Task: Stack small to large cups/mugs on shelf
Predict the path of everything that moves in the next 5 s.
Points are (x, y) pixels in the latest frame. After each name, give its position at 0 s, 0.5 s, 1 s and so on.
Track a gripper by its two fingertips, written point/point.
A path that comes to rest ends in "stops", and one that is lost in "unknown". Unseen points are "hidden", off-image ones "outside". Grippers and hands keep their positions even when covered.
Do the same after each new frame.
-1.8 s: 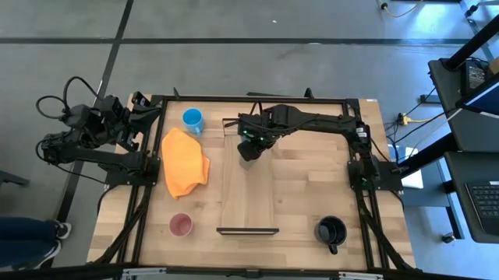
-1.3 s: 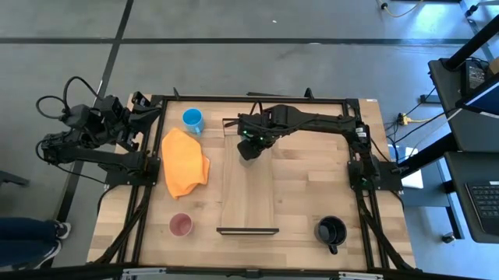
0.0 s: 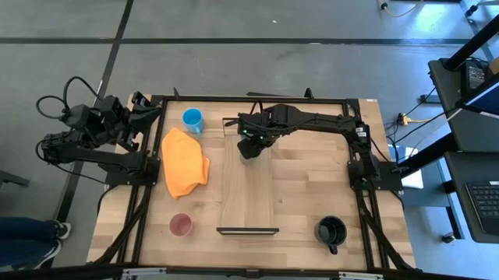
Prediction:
robot's right gripper: (258, 145)/(259, 144) (258, 148)/(258, 147) (258, 147)/(259, 147) (260, 148)/(261, 148) (259, 149)/(260, 148) (259, 148)/(260, 148) (257, 148)/(261, 146) (256, 146)/(261, 144) (253, 153)/(258, 150) (233, 139)/(237, 136) (217, 140)/(221, 138)

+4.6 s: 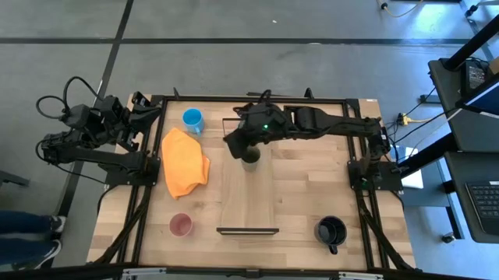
robot's left gripper: (161, 110)/(161, 111) (161, 110)/(161, 111) (161, 110)/(161, 111) (158, 108)/(157, 109) (152, 101)/(152, 102) (173, 119)/(173, 120) (184, 155)/(183, 156) (172, 190)/(172, 192) (176, 210)/(176, 212) (175, 213)/(175, 219) (176, 214)/(176, 219)
robot's right gripper: (224, 139)/(228, 136) (216, 143)/(219, 141) (214, 144)/(217, 141) (214, 142)/(218, 139) (216, 143)/(219, 139) (216, 149)/(218, 145) (235, 123)/(238, 118) (272, 87)/(278, 83) (275, 92)/(280, 89) stops

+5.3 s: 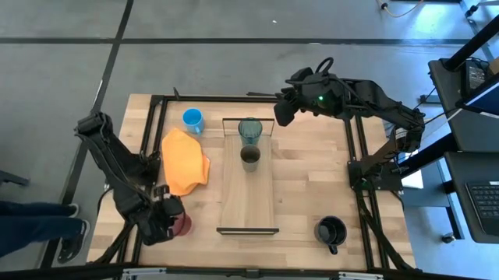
pink cup: (181, 225) (179, 222) (182, 212) (198, 197) (214, 182) (228, 170) (236, 174) (245, 177) stops
robot's left gripper: (177, 213)/(177, 219) (179, 209)/(180, 213) (183, 204)/(183, 204) (190, 182)/(190, 182) (208, 160)/(208, 160) (224, 163)/(224, 163) (236, 170)/(236, 170) (240, 169)/(240, 169) stops
robot's right gripper: (276, 95)/(281, 91) (277, 96)/(282, 92) (279, 101)/(284, 97) (283, 107)/(287, 103) (309, 101)/(315, 98) (315, 109)/(321, 106) (316, 114)/(322, 113) stops

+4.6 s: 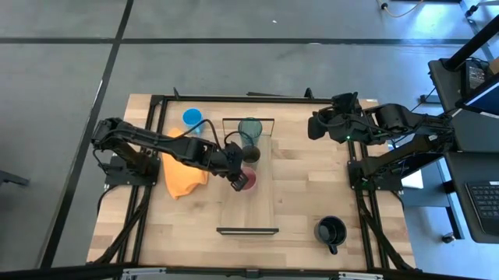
robot's left gripper: (241, 172)/(241, 172) (241, 170)/(241, 170) (242, 174)/(242, 174) (241, 170)/(241, 170) (242, 170)/(242, 170) (242, 170)/(243, 171) (244, 169)/(244, 170) (243, 168)/(245, 171) (240, 158)/(242, 160) (213, 145)/(216, 148) (226, 149)/(228, 152)

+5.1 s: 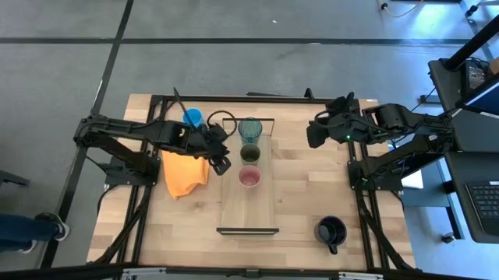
robot's right gripper: (309, 123)/(314, 120) (306, 147)/(310, 145) (318, 188)/(323, 184) (336, 219)/(342, 217) (346, 227)/(353, 225) (347, 227)/(353, 226) (336, 224)/(342, 223) (342, 221)/(349, 220) (342, 222)/(349, 221) (341, 227)/(347, 226) (340, 228)/(345, 226)

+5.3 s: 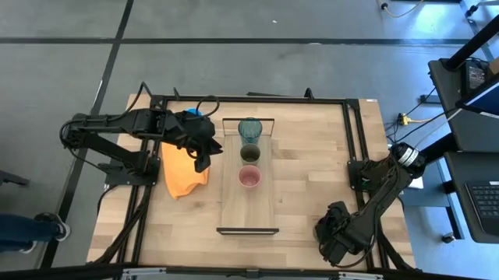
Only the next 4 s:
black mug: (329, 233) (327, 231) (321, 210) (306, 194) (292, 194) (278, 199) (264, 203) (262, 205) (260, 206)
robot's left gripper: (221, 148)/(222, 152) (221, 148)/(222, 152) (221, 149)/(222, 152) (219, 150)/(219, 154) (216, 155)/(216, 158) (217, 159)/(218, 163) stops
robot's right gripper: (342, 227)/(343, 227) (340, 226)/(342, 226) (334, 209)/(336, 209) (322, 193)/(323, 193) (297, 188)/(298, 188) (278, 198)/(279, 199) (275, 203)/(277, 203) (272, 206)/(273, 207) (270, 206)/(273, 207)

